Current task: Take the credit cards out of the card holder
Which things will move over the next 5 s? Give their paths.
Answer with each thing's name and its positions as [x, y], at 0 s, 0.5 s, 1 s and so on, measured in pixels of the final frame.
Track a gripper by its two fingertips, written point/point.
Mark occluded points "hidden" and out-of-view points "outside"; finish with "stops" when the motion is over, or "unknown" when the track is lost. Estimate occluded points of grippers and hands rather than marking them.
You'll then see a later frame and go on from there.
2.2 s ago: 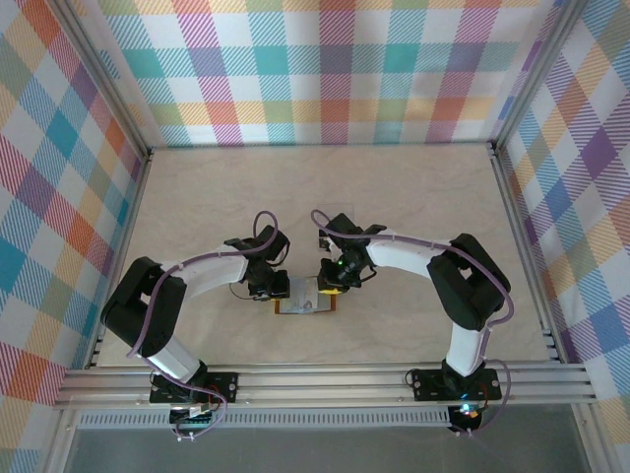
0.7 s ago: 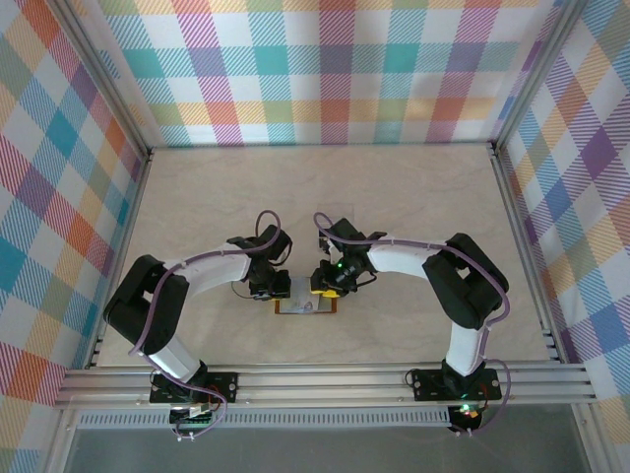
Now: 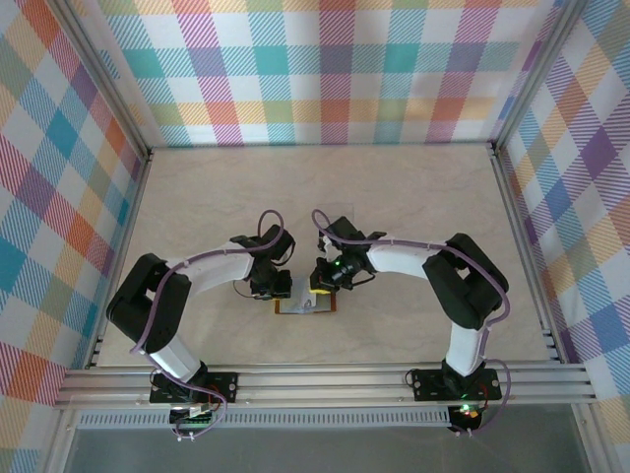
white patterned credit card: [309, 294] [320, 294] [320, 295] [322, 295] [328, 287] [330, 261] [331, 234] [333, 214] [335, 219] [336, 224] [338, 228]
robot's right gripper: [313, 285]/[314, 285] [322, 285]/[322, 285] [318, 286]/[322, 286] [322, 285]/[323, 285] [329, 279]/[329, 279] [339, 247]/[339, 246] [339, 215]/[339, 215] [341, 210]/[341, 210] [341, 220]/[341, 219] [342, 227]/[341, 224] [339, 216]/[338, 209]

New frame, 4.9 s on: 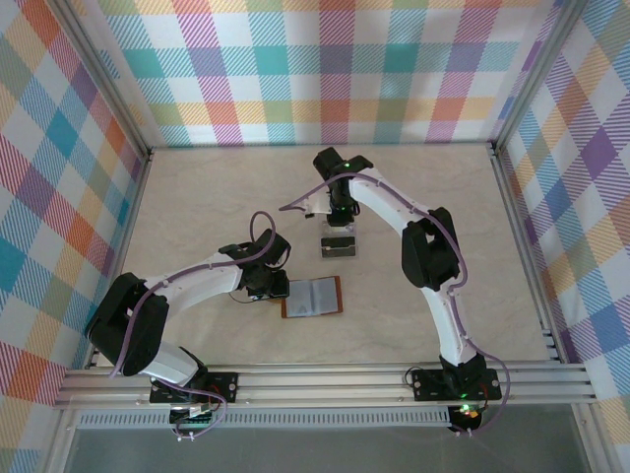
brown leather card holder: [312, 297] [312, 297] [312, 297] [312, 297] [312, 297] [312, 297] [312, 297] [313, 298] [323, 295] [328, 293] [331, 293]
robot's right gripper: [338, 217]/[338, 211] [338, 218]/[338, 210] [338, 217]/[337, 208] [335, 215]/[337, 203] [322, 226]/[332, 221] [301, 274]/[307, 274] [288, 293]/[291, 294] [299, 293]/[307, 294] [311, 292]/[327, 291] [321, 289]/[339, 286] [331, 280]/[350, 277]

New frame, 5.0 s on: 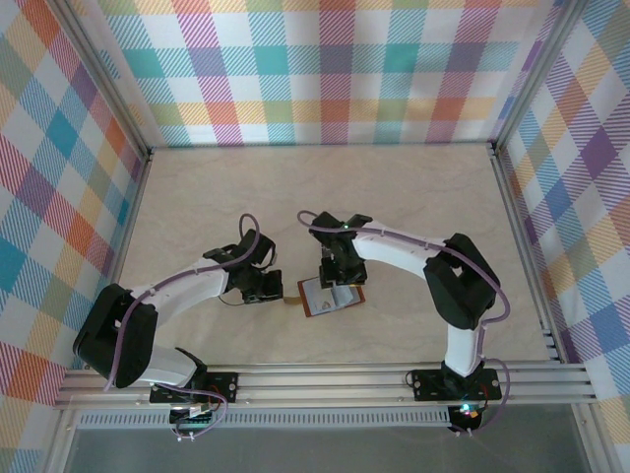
robot's left gripper: [281, 292]/[282, 292] [293, 285]/[295, 285] [307, 292]/[308, 292] [316, 287]/[317, 287] [314, 291]/[314, 291] [313, 292]/[313, 292] [313, 292]/[313, 292] [311, 292]/[311, 292] [312, 292]/[312, 292] [312, 298]/[312, 298] [312, 298]/[312, 298]
robot's right gripper: [331, 280]/[350, 278] [343, 287]/[360, 285] [339, 288]/[352, 288] [345, 280]/[357, 280] [322, 281]/[328, 283] [318, 286]/[323, 287] [321, 286]/[327, 287] [326, 284]/[332, 285] [327, 281]/[334, 282] [328, 284]/[335, 285] [327, 288]/[332, 289]

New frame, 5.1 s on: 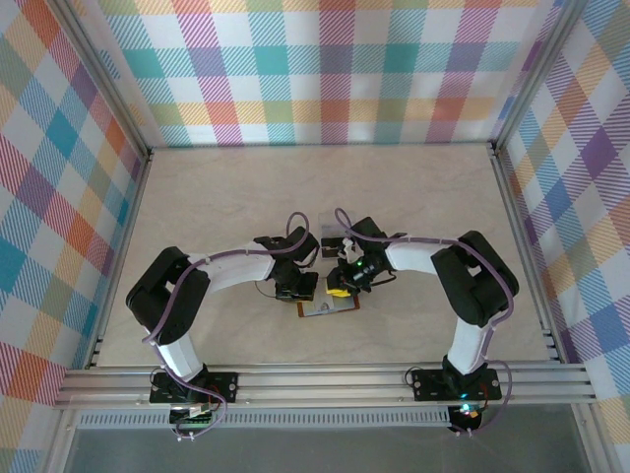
brown leather card holder: [328, 295] [328, 295] [328, 295] [328, 295] [326, 295] [320, 300] [313, 304] stops
white patterned credit card: [321, 296] [326, 294] [331, 293] [334, 292] [335, 289] [339, 275] [344, 262] [345, 250] [343, 239] [342, 229] [340, 230]
robot's left gripper: [312, 298]/[313, 298] [312, 298]/[313, 298] [312, 298]/[313, 298] [312, 298]/[313, 298] [312, 298]/[313, 298] [311, 299]/[311, 299] [296, 307]/[296, 307] [293, 303]/[293, 303] [290, 298]/[291, 298] stops
robot's right gripper: [327, 288]/[332, 289] [326, 286]/[328, 286] [336, 283]/[336, 283] [343, 281]/[344, 281] [338, 282]/[340, 283] [342, 280]/[343, 280] [348, 260]/[349, 260] [350, 226]/[350, 225] [341, 217]/[341, 216] [345, 220]/[345, 219] [344, 226]/[344, 226]

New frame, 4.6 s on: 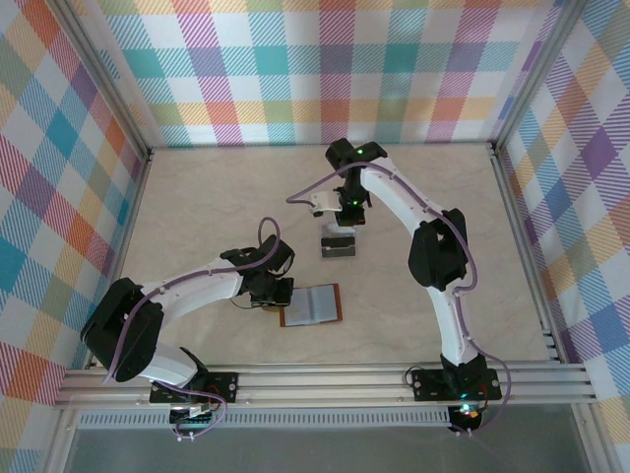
robot's left gripper: [288, 299]/[288, 299] [288, 298]/[288, 299] [288, 298]/[288, 298] [288, 297]/[288, 297] [284, 293]/[284, 293] [278, 299]/[279, 299] [271, 307]/[272, 307] [270, 311]/[271, 311] [275, 306]/[276, 306] stops
robot's right gripper: [345, 220]/[345, 219] [344, 227]/[344, 226] [343, 220]/[342, 214] [340, 214]/[340, 207] [341, 210]/[341, 202] [319, 223]/[322, 215] [311, 261]/[314, 259] [290, 294]/[292, 294] [284, 299]/[285, 299] [286, 304]/[288, 304] [294, 303]/[304, 301]

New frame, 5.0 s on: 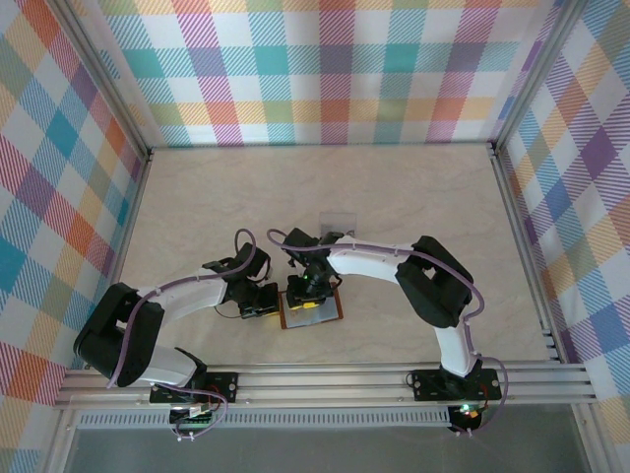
robot's right gripper: [294, 303]/[304, 301] [302, 300]/[323, 294] [314, 294]/[333, 288] [330, 295]/[346, 291] [326, 302]/[337, 301] [315, 290]/[325, 289] [298, 288]/[305, 288] [298, 291]/[305, 291] [296, 289]/[301, 289] [293, 289]/[298, 289] [298, 292]/[304, 292]

